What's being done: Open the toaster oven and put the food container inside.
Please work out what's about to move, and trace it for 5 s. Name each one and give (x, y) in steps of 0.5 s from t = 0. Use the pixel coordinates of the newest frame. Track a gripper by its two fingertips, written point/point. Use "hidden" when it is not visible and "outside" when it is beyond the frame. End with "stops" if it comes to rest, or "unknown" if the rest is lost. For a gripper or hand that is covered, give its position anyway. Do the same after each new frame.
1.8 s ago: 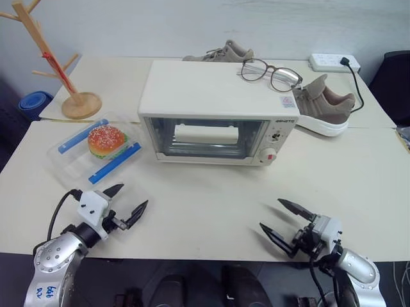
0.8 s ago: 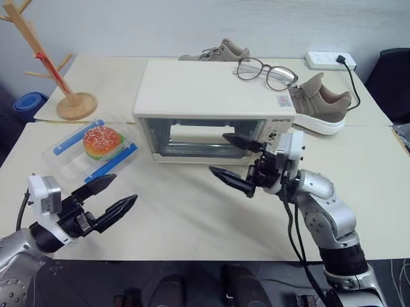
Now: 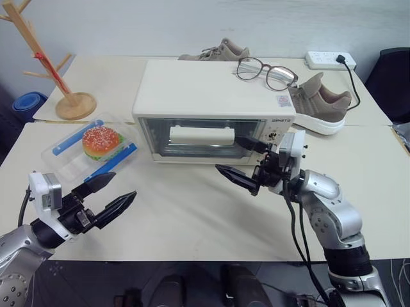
glass toaster oven door with white handle: (202, 141) (202, 154) (203, 163) (202, 180) (201, 189) stops
clear food container with blue clips: (94, 152) (94, 152) (94, 152) (94, 152) (94, 152) (94, 152) (94, 152) (90, 157) (129, 166) (178, 177) (192, 180)
toy hamburger with sesame bun: (104, 142) (104, 142) (104, 142) (104, 142) (104, 142) (104, 142) (104, 142) (100, 149) (137, 161) (185, 174) (199, 180)
left gripper: (116, 173)/(136, 191) (100, 148)/(117, 160) (125, 144)/(133, 149) (156, 174)/(159, 176) (141, 186)/(143, 188) (85, 173)/(87, 176) (51, 162)/(52, 166) (56, 172)/(57, 174) (93, 171)/(94, 173) (137, 168)/(138, 170) (150, 165)/(151, 167)
right gripper: (229, 138)/(215, 165) (227, 159)/(219, 195) (231, 173)/(223, 210) (273, 178)/(258, 207) (290, 170)/(272, 197) (259, 167)/(248, 201) (234, 163)/(229, 203) (234, 166)/(227, 205) (247, 174)/(237, 210) (263, 184)/(251, 217) (263, 192)/(253, 218)

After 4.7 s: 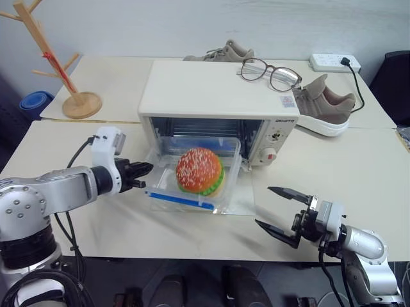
clear food container with blue clips: (193, 175) (192, 184) (191, 194) (189, 200) (185, 198) (192, 192) (208, 178) (209, 173) (199, 167) (199, 168) (209, 145)
toy hamburger with sesame bun: (200, 172) (199, 185) (198, 199) (196, 206) (193, 205) (200, 198) (218, 183) (218, 177) (209, 167) (209, 166) (219, 147)
left gripper: (152, 164)/(153, 167) (149, 166)/(149, 168) (145, 167)/(146, 169) (142, 166)/(143, 168) (125, 179)/(126, 182) (153, 212)/(154, 214) (190, 199)/(191, 201) (184, 194)/(186, 196) (187, 195)/(188, 197) (176, 195)/(177, 198) (184, 169)/(186, 172)
right gripper: (268, 187)/(255, 220) (260, 195)/(251, 217) (252, 203)/(248, 215) (244, 204)/(243, 207) (254, 209)/(254, 212) (249, 215)/(248, 218) (247, 177)/(247, 180) (269, 194)/(268, 197) (247, 166)/(247, 169) (254, 213)/(254, 216) (225, 175)/(224, 177)

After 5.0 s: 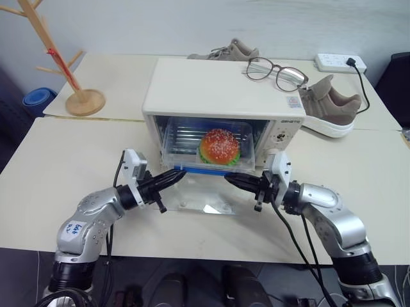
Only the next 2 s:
glass toaster oven door with white handle: (201, 189) (201, 189) (201, 189) (201, 189) (202, 139)
clear food container with blue clips: (209, 145) (210, 140) (211, 134) (202, 135) (202, 132)
toy hamburger with sesame bun: (219, 147) (221, 138) (222, 130) (213, 130) (213, 128)
left gripper: (184, 169)/(186, 172) (153, 173)/(158, 186) (123, 177)/(129, 200) (118, 185)/(127, 218) (90, 168)/(111, 185)
right gripper: (225, 175)/(224, 177) (249, 177)/(248, 180) (272, 180)/(272, 182) (252, 200)/(252, 203) (243, 144)/(242, 147)

